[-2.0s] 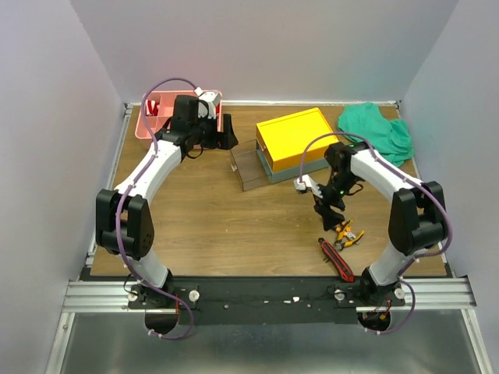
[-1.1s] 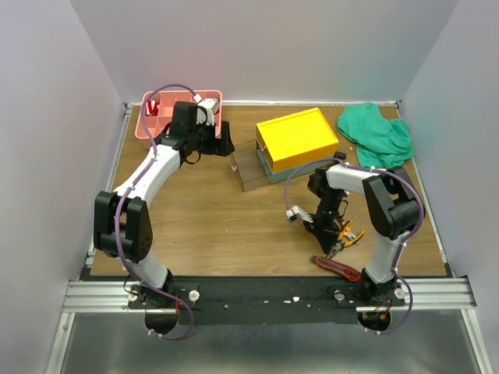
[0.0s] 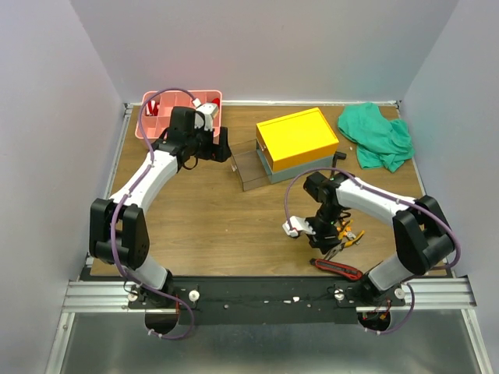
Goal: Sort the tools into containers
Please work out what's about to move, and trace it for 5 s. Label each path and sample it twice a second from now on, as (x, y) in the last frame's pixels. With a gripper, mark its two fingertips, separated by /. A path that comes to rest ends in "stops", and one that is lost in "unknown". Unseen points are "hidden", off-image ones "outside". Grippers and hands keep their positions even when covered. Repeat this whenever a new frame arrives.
red utility knife: (336, 268) (338, 270) (322, 261) (285, 230) (280, 225) (279, 221) (276, 212) (251, 152) (237, 149) (242, 154) (252, 163)
robot's left gripper: (209, 149)/(230, 154) (208, 148)/(229, 154) (205, 144)/(226, 149) (200, 142)/(221, 147) (196, 135)/(219, 141) (195, 142)/(218, 147) (193, 143)/(217, 148) (186, 141)/(210, 145) (186, 143)/(210, 147) stops
robot's right gripper: (323, 254)/(314, 242) (318, 261)/(309, 249) (304, 254)/(296, 243) (268, 212)/(264, 200) (269, 217)/(269, 205) (266, 224)/(267, 216) (264, 210)/(264, 208) (238, 148)/(240, 144) (225, 146)/(227, 141) (230, 152)/(232, 147) (242, 162)/(245, 157)

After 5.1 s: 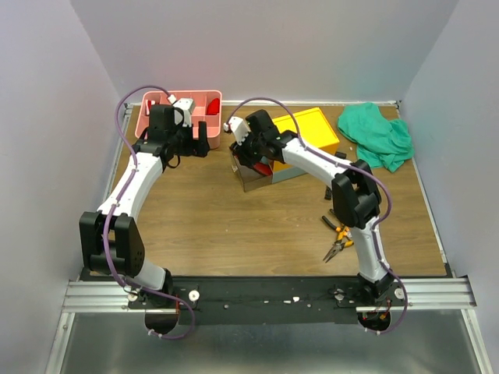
yellow-handled needle-nose pliers: (343, 244) (343, 244) (343, 244) (343, 244) (343, 244) (342, 243) (329, 231) (290, 183) (238, 146) (247, 163) (248, 168)
robot's right gripper: (241, 163)/(246, 154) (255, 160)/(264, 143) (318, 229)/(324, 214) (333, 235)/(336, 218) (338, 241)/(334, 226) (344, 237)/(338, 223) (343, 226)/(343, 225) (302, 171)/(302, 171) (254, 144)/(254, 144) (264, 146)/(264, 146) (258, 162)/(258, 162)

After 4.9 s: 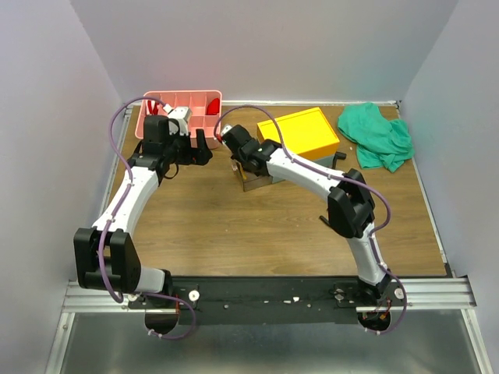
orange and black combination pliers: (340, 225) (340, 225) (340, 225) (340, 225) (340, 225) (336, 237) (338, 241) (338, 242) (338, 242) (337, 235) (329, 217)
robot's right gripper: (259, 157)/(259, 157) (249, 179)/(260, 162) (279, 200)/(291, 179) (329, 248)/(338, 228) (332, 235)/(344, 217) (332, 216)/(332, 216) (294, 187)/(297, 179) (338, 242)/(344, 234) (341, 242)/(347, 236) (341, 240)/(346, 234) (335, 226)/(338, 223)

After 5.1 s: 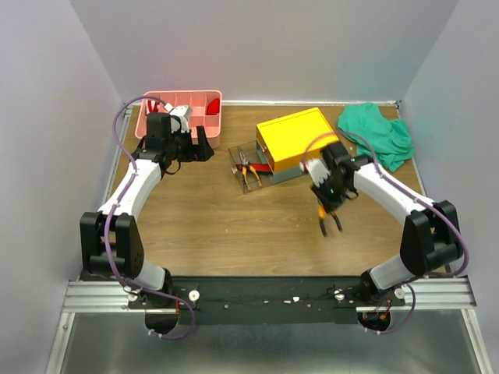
orange and black combination pliers: (327, 214) (262, 162) (258, 163) (257, 163) (257, 163) (259, 162) hidden hidden hidden hidden hidden
yellow and grey drawer box: (297, 145) (297, 145) (297, 145) (297, 145) (297, 145) (297, 145) (297, 147) (296, 148) (292, 148) (287, 146) (286, 146)
transparent drawer: (252, 166) (252, 166) (252, 166) (252, 166) (252, 166) (256, 165) (275, 161) (279, 161) (276, 160) (271, 159) (270, 159)
robot's left gripper: (191, 151)/(212, 152) (190, 152)/(212, 152) (187, 150)/(209, 151) (193, 154)/(213, 153) (227, 167)/(227, 167) (241, 173)/(241, 173) (260, 170)/(260, 170) (261, 168)/(263, 169) (232, 180)/(243, 183) (222, 177)/(234, 181) (220, 173)/(233, 177)
robot's right gripper: (327, 210)/(330, 207) (259, 157)/(261, 153) (252, 158)/(255, 155) (247, 153)/(258, 140) (335, 98)/(335, 98) (329, 129)/(329, 129) (325, 139)/(325, 139) (330, 145)/(337, 142) (331, 171)/(345, 171) (324, 164)/(334, 165) (322, 162)/(337, 167)

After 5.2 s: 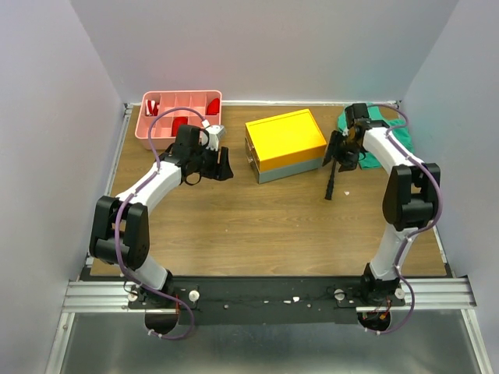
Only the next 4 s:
black hammer: (333, 175) (332, 175) (336, 173) (338, 124) (311, 108) (285, 127) (285, 134) stops
robot's left gripper: (221, 171)/(233, 175) (221, 171)/(233, 175) (221, 172)/(233, 176) (223, 160)/(236, 163) (222, 158)/(235, 161) (203, 160)/(216, 163) (201, 160)/(214, 162) (199, 155)/(218, 158) (177, 130)/(201, 133)
robot's right gripper: (324, 165)/(339, 171) (328, 176)/(341, 181) (336, 178)/(336, 178) (355, 141)/(355, 141) (303, 116)/(303, 116) (294, 125)/(294, 125) (292, 135)/(290, 129) (302, 128)/(304, 101) (347, 153)/(372, 142)

